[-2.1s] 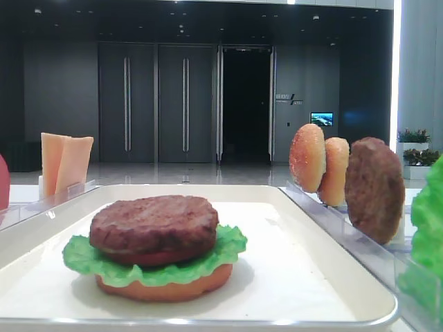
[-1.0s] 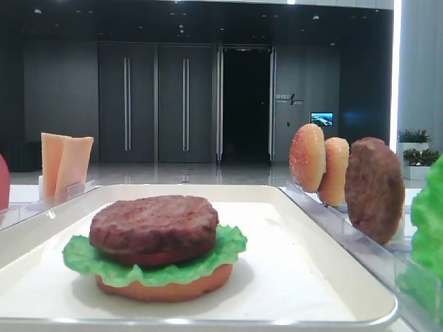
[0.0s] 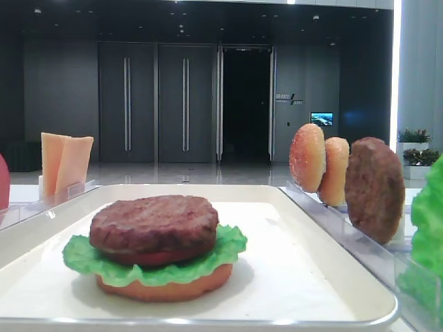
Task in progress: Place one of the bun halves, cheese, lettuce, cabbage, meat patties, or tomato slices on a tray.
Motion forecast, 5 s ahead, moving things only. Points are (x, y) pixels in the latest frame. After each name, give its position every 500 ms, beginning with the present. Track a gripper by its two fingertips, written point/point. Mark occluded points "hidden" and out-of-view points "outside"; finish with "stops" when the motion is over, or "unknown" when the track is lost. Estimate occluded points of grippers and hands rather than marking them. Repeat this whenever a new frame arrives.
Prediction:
robot's left gripper: outside outside outside outside outside/(4, 94) outside/(20, 109) outside/(13, 109) (12, 109)/(50, 108) (58, 141)/(95, 140) (68, 146)/(105, 144) (73, 160)/(110, 157)

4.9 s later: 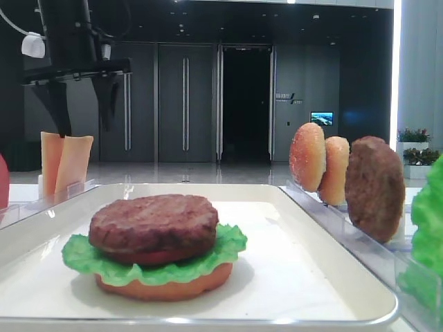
orange cheese slice: (73, 167) (73, 167) (73, 167) (73, 167) (74, 168) (75, 168) (79, 146) (79, 102) (66, 75) (32, 77) (38, 71)
robot's left gripper: (72, 156)/(110, 152) (71, 168)/(106, 166) (73, 170)/(103, 168) (76, 172)/(100, 171) (83, 177)/(94, 176) (86, 176)/(89, 176) (86, 149)/(89, 149) (84, 102)/(87, 102) (64, 86)/(66, 85) (26, 92)/(29, 91) (45, 92)/(48, 90)

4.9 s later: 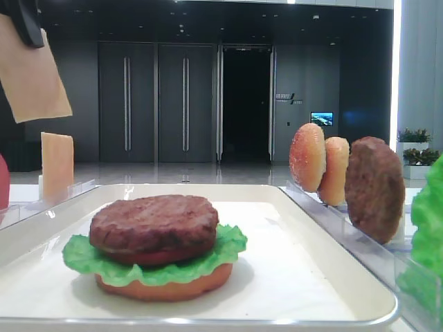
orange cheese slice: (30, 71) (78, 72) (134, 89) (155, 135) (168, 165) (164, 170) (155, 189) (148, 206) stops
robot's left gripper: (36, 88)/(39, 87) (88, 99)/(91, 97) (150, 120)/(153, 117) (179, 170)/(183, 167) (180, 190)/(184, 187) (176, 193)/(185, 186) (132, 225)/(180, 192) (98, 202)/(146, 179) (49, 152)/(95, 142) (47, 124)/(91, 119) outside/(32, 123)

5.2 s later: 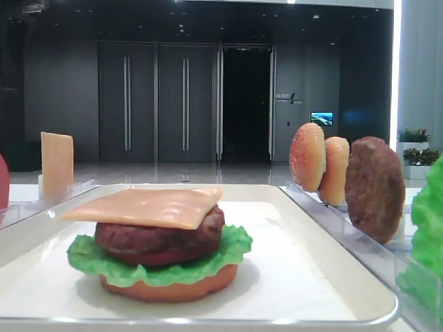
robot's left gripper: outside/(1, 123) outside outside outside outside stops

